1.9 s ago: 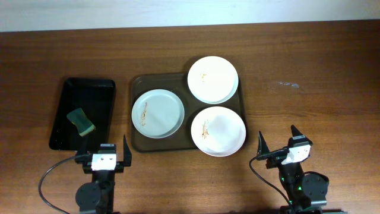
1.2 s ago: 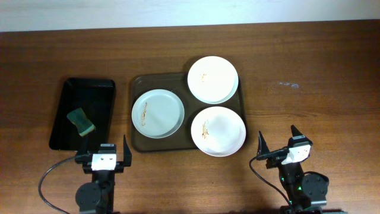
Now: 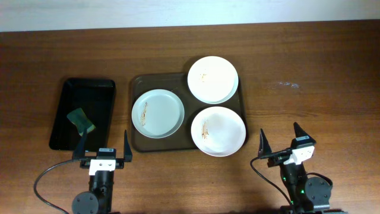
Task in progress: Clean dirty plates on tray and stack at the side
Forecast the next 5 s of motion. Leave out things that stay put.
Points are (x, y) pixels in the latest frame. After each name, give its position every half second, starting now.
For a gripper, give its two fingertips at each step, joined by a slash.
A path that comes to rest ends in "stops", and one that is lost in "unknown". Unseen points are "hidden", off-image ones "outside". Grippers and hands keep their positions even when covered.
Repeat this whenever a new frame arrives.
green and yellow sponge: (81, 122) (81, 122) (81, 122) (82, 123) (82, 123) (86, 119) (95, 107) (107, 97) (131, 97) (139, 107) (144, 112)
robot's left gripper: (87, 129)/(124, 131) (74, 104)/(115, 109) (84, 74)/(119, 81) (102, 90)/(130, 90) (63, 122)/(75, 111) (77, 129)/(85, 122) (83, 121)/(83, 121) (111, 90)/(111, 90) (131, 95)/(131, 95) (144, 107)/(144, 107) (153, 121)/(153, 121)
robot's right gripper: (262, 129)/(294, 123) (273, 121)/(309, 113) (268, 92)/(303, 86) (249, 81)/(277, 79) (214, 88)/(241, 86) (208, 92)/(233, 89) (202, 80)/(225, 79) (179, 99)/(192, 98) (177, 112)/(183, 112) (181, 116)/(181, 116) (183, 114)/(183, 114)

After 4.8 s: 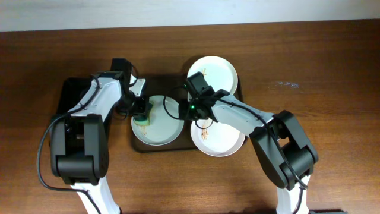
green and yellow sponge: (142, 115) (147, 108) (143, 109) (150, 112) (158, 113) (153, 106) (147, 112) (154, 97) (141, 86) stops
pale blue plate: (157, 120) (156, 110) (157, 109) (160, 109) (160, 110) (159, 107) (161, 107) (161, 105) (161, 107) (169, 108) (184, 101)
robot's left gripper: (145, 115)/(145, 115) (151, 107)/(151, 107) (138, 110)/(138, 110) (148, 111)/(148, 111) (161, 114)/(161, 114) (148, 104)/(148, 104) (146, 111)/(146, 111) (155, 95)/(155, 95) (142, 81)/(142, 81) stops
robot's right gripper: (183, 114)/(183, 114) (181, 109)/(181, 109) (183, 104)/(183, 104) (184, 108)/(184, 108) (184, 107)/(184, 107) (183, 107)/(183, 107) (185, 106)/(185, 106) (186, 106)/(186, 106) (183, 106)/(185, 106) (197, 95)/(197, 95) (207, 92)/(207, 92)

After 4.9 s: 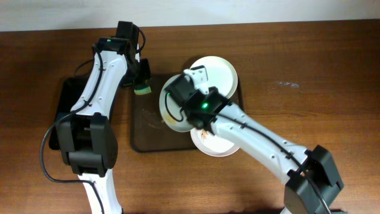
green and yellow sponge: (142, 87) (142, 87) (142, 87) (142, 86) (142, 84) (142, 84) (142, 84) (142, 84) (144, 89) (150, 102) (154, 113)
pale blue plate: (182, 103) (191, 92) (201, 81) (247, 83) (289, 92) (286, 96) (284, 99) stops
pinkish white plate: (218, 131) (218, 131) (218, 131) (218, 131) (218, 131) (218, 131) (212, 132) (197, 132) (176, 119) (171, 119) (168, 118)
robot's left gripper: (142, 82)/(142, 82) (142, 81)/(142, 81) (142, 81)/(142, 81) (142, 81)/(142, 81) (143, 79)/(143, 79) (143, 78)/(143, 78) (142, 78)/(142, 78) (142, 78)/(142, 78) (142, 85)/(142, 85) (153, 92)/(153, 92) (162, 112)/(162, 112)
robot's right gripper: (206, 95)/(206, 95) (209, 86)/(210, 85) (208, 85)/(208, 85) (301, 79)/(301, 80) (305, 107)/(312, 112) (261, 102)/(278, 110) (236, 125)/(246, 127) (229, 132)/(229, 132) (198, 117)/(204, 118) (194, 118)/(194, 118) (194, 119)/(194, 119)

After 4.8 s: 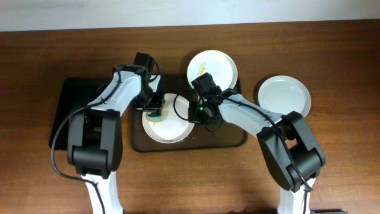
green and yellow sponge: (156, 113) (151, 114) (149, 113) (160, 113) (164, 118) (165, 107) (159, 114) (160, 123) (173, 112) (158, 123) (157, 120)
pinkish white plate: (169, 118) (166, 117) (165, 115) (169, 113) (168, 116) (168, 110) (166, 119) stops
robot's left gripper: (158, 111)/(158, 111) (178, 123)/(178, 123) (146, 112)/(146, 112) (169, 110)/(169, 110) (161, 122)/(161, 122) (170, 100)/(170, 100) (159, 108)/(159, 108) (156, 132)/(156, 132) (175, 112)/(175, 112) (157, 116)/(157, 116) (160, 125)/(160, 125)

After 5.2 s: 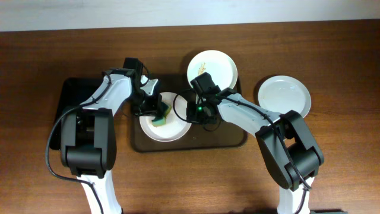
green and yellow sponge: (161, 115) (146, 88) (142, 84) (141, 83) (147, 85) (169, 93) (178, 103) (163, 112) (163, 111) (163, 113) (165, 115)
pinkish white plate: (166, 117) (166, 119) (186, 114) (191, 96) (195, 91) (182, 104) (182, 114) (182, 118) (183, 118) (178, 117) (171, 112)
robot's left gripper: (161, 115)/(161, 115) (147, 83)/(147, 83) (141, 77)/(141, 77) (141, 77)/(141, 77) (141, 79)/(141, 79) (179, 92)/(179, 92) (185, 103)/(185, 103) (164, 112)/(164, 112) (164, 110)/(164, 110) (164, 110)/(164, 110) (168, 112)/(168, 112)
robot's right gripper: (191, 119)/(191, 119) (192, 120)/(192, 120) (212, 112)/(212, 112) (213, 97)/(213, 97) (214, 98)/(214, 98) (206, 102)/(206, 102) (209, 86)/(209, 86) (200, 113)/(208, 113) (201, 112)/(213, 111) (201, 116)/(207, 116) (194, 115)/(194, 115)

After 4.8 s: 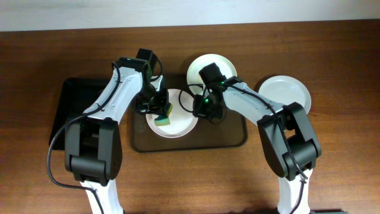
green and yellow sponge: (163, 115) (167, 117) (154, 81) (149, 81) (154, 82) (155, 82) (155, 82) (155, 82) (155, 82) (155, 82) (159, 87)
pinkish white plate: (172, 114) (169, 110) (167, 112) (193, 96) (216, 77) (247, 77) (280, 82) (286, 89) (286, 97) stops
cream white plate: (212, 78) (212, 78) (212, 78) (212, 78) (212, 78) (212, 78) (212, 78) (212, 78) (212, 78) (205, 84) (196, 100)
robot's left gripper: (164, 114)/(164, 114) (167, 115)/(167, 115) (139, 86)/(139, 86) (146, 74)/(146, 74) (153, 74)/(153, 74) (154, 75)/(154, 75) (154, 75)/(154, 75) (154, 75)/(154, 75) (154, 74)/(154, 74) (154, 74)/(154, 74) (158, 81)/(158, 81)
robot's right gripper: (197, 117)/(197, 117) (193, 116)/(193, 116) (192, 118)/(192, 118) (218, 99)/(218, 99) (245, 87)/(246, 87) (253, 86)/(254, 86) (319, 91)/(319, 91) (304, 107)/(306, 108) (235, 70)/(251, 76) (226, 88)/(229, 89) (211, 107)/(223, 108)

